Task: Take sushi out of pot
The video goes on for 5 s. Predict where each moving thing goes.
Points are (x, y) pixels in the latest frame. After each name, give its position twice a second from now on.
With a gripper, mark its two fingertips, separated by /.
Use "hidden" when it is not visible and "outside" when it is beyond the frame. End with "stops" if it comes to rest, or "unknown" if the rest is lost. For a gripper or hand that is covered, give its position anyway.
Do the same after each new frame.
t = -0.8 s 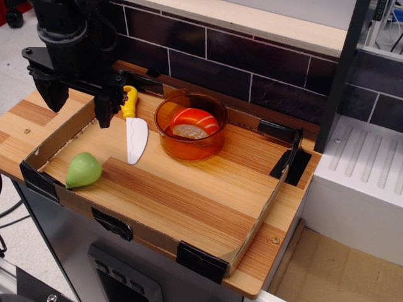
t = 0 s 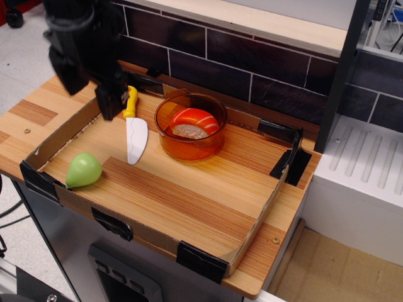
salmon sushi: (194, 125) (194, 125) (194, 125) (194, 125) (193, 125) (193, 125) (192, 125) (185, 133) (177, 140) (181, 171) (185, 190)
black robot gripper: (74, 94)/(109, 119) (131, 72)/(148, 98) (178, 64)/(178, 94) (203, 89)/(197, 119) (202, 98)/(197, 125) (201, 108)/(196, 131) (201, 117)/(196, 137) (191, 126)/(185, 145) (181, 135)/(174, 153) (185, 169)/(178, 188) (189, 173)/(180, 197)

